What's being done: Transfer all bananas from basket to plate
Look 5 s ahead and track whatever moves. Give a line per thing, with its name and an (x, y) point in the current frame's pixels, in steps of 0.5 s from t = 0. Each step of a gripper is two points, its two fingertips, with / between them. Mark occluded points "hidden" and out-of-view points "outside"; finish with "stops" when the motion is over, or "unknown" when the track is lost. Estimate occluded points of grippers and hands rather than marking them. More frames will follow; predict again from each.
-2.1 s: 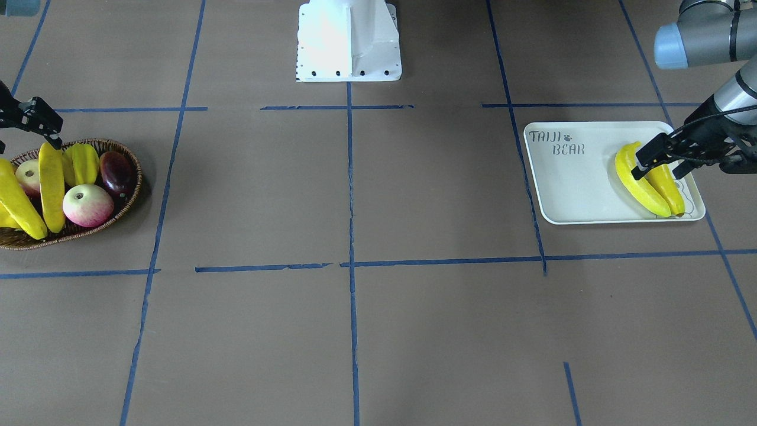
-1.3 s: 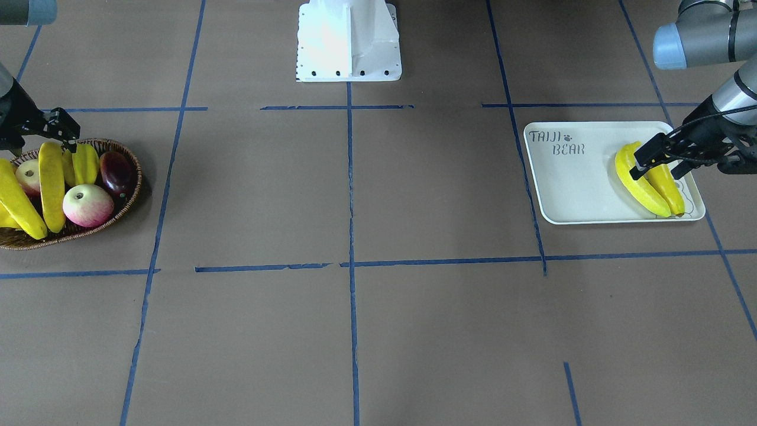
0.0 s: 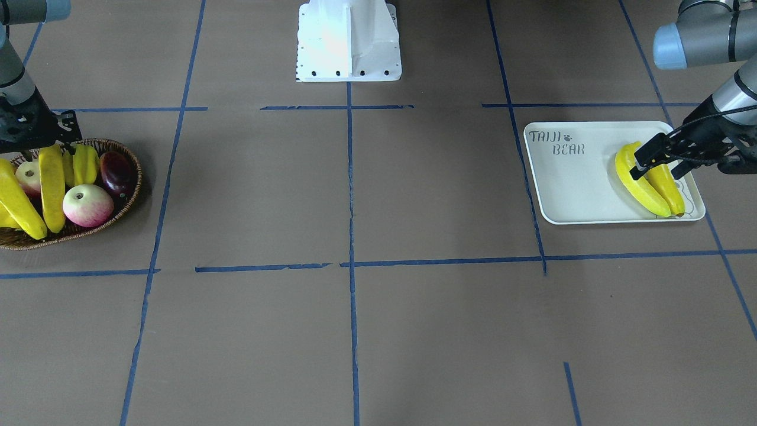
long yellow banana: (51, 187) (48, 188) (37, 189) (26, 190) (47, 189) (113, 203) (184, 206) (257, 201) (316, 192) (350, 173) (369, 161)
robot's left gripper: (672, 177)/(633, 177) (671, 177)/(633, 177) (670, 177)/(632, 177) (670, 177)/(632, 177) (667, 179)/(629, 178) (645, 178)/(609, 177) (608, 180)/(575, 183) (550, 172)/(517, 176) (505, 162)/(473, 170) (457, 152)/(425, 166) (428, 151)/(395, 166)
robot's right gripper: (72, 151)/(33, 158) (63, 153)/(33, 159) (47, 155)/(24, 160) (34, 152)/(9, 157) (58, 149)/(34, 155) (117, 163)/(95, 169) (215, 163)/(194, 170) (282, 156)/(262, 163) (335, 150)/(319, 158) (369, 133)/(354, 141) (387, 117)/(371, 127)

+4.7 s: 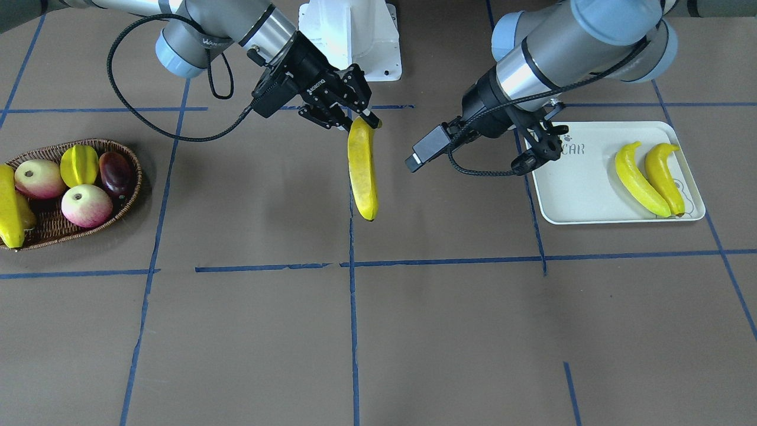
long yellow banana: (362, 167) (372, 158) (379, 153) (384, 148) (387, 144) (389, 142) (393, 144) (398, 148) (403, 152) (463, 172) (533, 193)
robot's left gripper: (443, 152)/(411, 167) (424, 150)/(390, 164) (411, 149)/(377, 161) (403, 149)/(371, 160) (401, 151)/(372, 160) (395, 154)/(375, 160) (394, 154)/(376, 160) (392, 156)/(380, 160) (404, 163)/(393, 167) (461, 188)/(452, 194) (548, 209)/(540, 216)
robot's right gripper: (377, 126)/(362, 135) (388, 115)/(373, 125) (396, 108)/(381, 118) (399, 104)/(384, 114) (402, 99)/(387, 110) (404, 98)/(389, 109) (404, 98)/(389, 109) (405, 97)/(385, 111) (403, 97)/(368, 119) (375, 129)/(336, 143) (333, 158)/(289, 165)

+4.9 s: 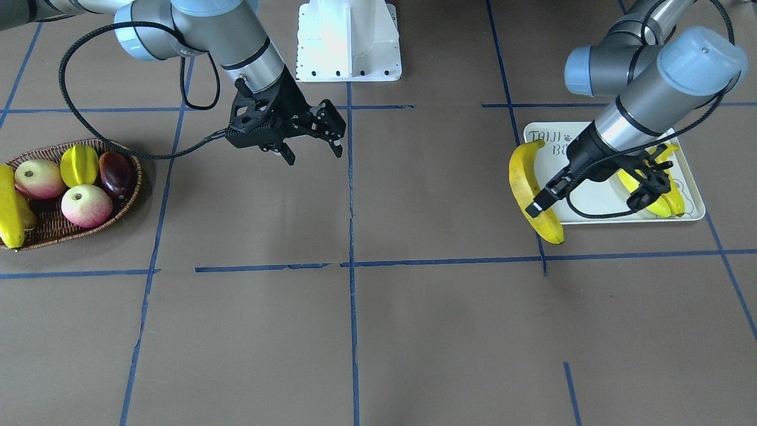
long yellow banana: (529, 193) (572, 190) (616, 187) stops
robot's left gripper: (537, 207)/(529, 214) (617, 213)/(610, 220) (639, 201)/(633, 209) (632, 194)/(625, 203) (630, 194)/(624, 202) (630, 194)/(623, 204) (629, 178)/(608, 200) (619, 167)/(592, 183) (593, 149)/(559, 160) (561, 150)/(524, 157) (539, 150)/(501, 155)
robot's right gripper: (338, 155)/(295, 163) (297, 176)/(250, 180) (291, 175)/(244, 179) (290, 174)/(243, 179) (290, 174)/(243, 179) (290, 175)/(243, 179) (289, 175)/(242, 180) (247, 182)/(198, 188) (155, 171)/(100, 181) (42, 155)/outside outside

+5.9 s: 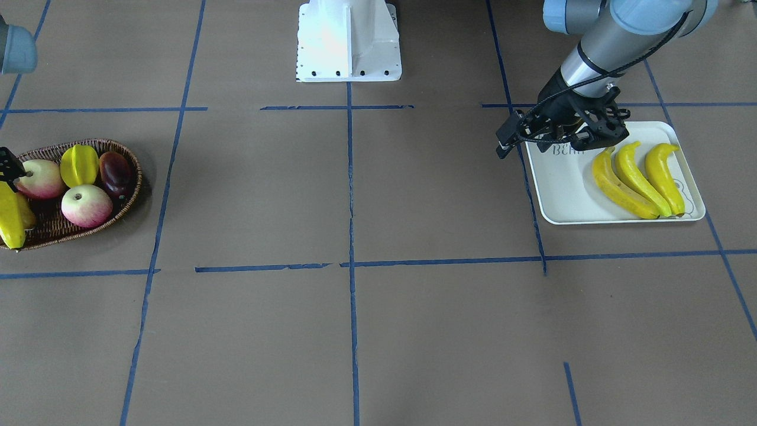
curved yellow banana: (6, 206) (5, 209) (4, 211) (4, 210) (56, 204) (141, 195) (225, 187) (304, 171) (360, 150) (383, 134) (387, 132)
robot's left gripper: (538, 150)/(500, 155) (538, 150)/(500, 155) (536, 149)/(498, 155) (536, 149)/(498, 154) (535, 149)/(497, 154) (534, 149)/(496, 153) (530, 149)/(492, 153) (512, 153)/(473, 156) (480, 169)/(442, 171) (455, 176)/(420, 177) (424, 158)/(389, 159)
robot's right gripper: (15, 188)/outside (27, 190)/outside (23, 194)/outside (16, 198)/outside (24, 188)/outside (96, 191)/(74, 197) (214, 182)/(197, 189) (329, 164)/(314, 172) (378, 140)/(363, 149) (396, 126)/(381, 136) (401, 122)/(386, 132)

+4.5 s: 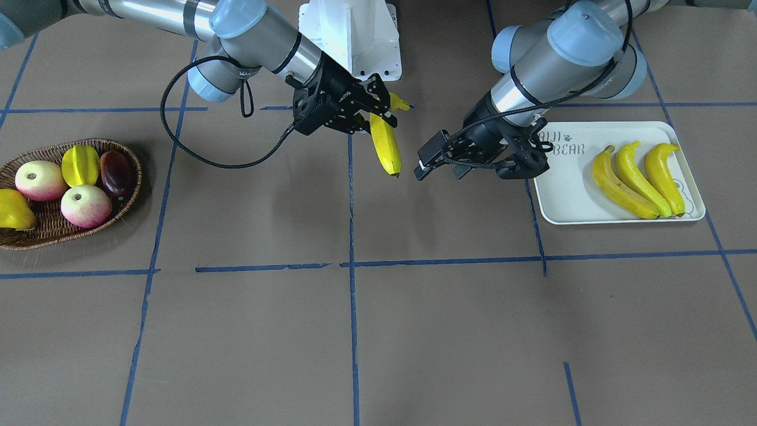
curved yellow banana: (384, 134) (387, 132) (390, 130) (390, 129) (390, 129) (390, 129) (390, 128) (392, 130) (397, 133) (437, 156) (498, 182)
robot's left gripper: (454, 176)/(418, 176) (423, 157)/(388, 158) (406, 151)/(380, 152) (404, 152)/(381, 153) (401, 153)/(382, 154) (399, 152)/(380, 153) (398, 152)/(380, 153) (396, 153)/(382, 153) (401, 156)/(387, 157) (453, 182)/(440, 186) (516, 203)/(506, 211)
robot's right gripper: (397, 125)/(382, 135) (401, 122)/(386, 132) (402, 121)/(387, 131) (402, 120)/(387, 131) (402, 120)/(387, 131) (402, 120)/(388, 130) (403, 119)/(388, 130) (403, 119)/(388, 130) (406, 114)/(373, 136) (386, 146)/(349, 158) (345, 175)/(303, 178)

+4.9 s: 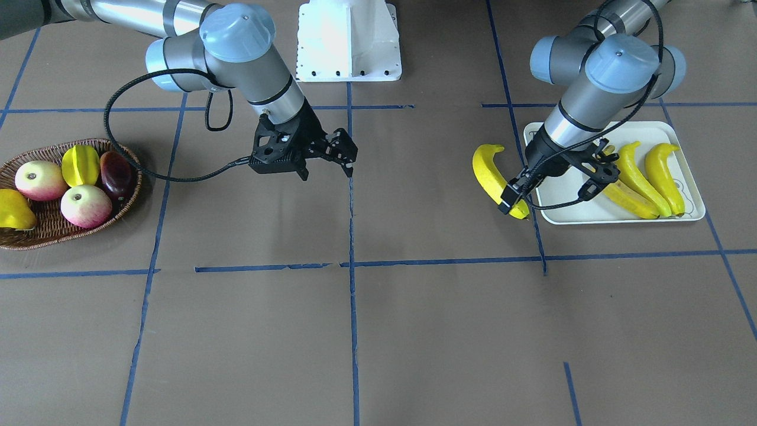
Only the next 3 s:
curved yellow banana: (492, 182) (546, 177) (582, 173) (576, 174) (578, 179) (585, 187) (590, 192)
robot's left gripper: (510, 202)/(500, 210) (568, 199)/(558, 209) (610, 190)/(599, 201) (602, 190)/(592, 201) (595, 193)/(587, 203) (614, 202)/(607, 213) (624, 204)/(614, 222)
robot's right gripper: (351, 174)/(310, 177) (291, 175)/(244, 177) (245, 181)/(195, 185) (240, 179)/(190, 184) stops

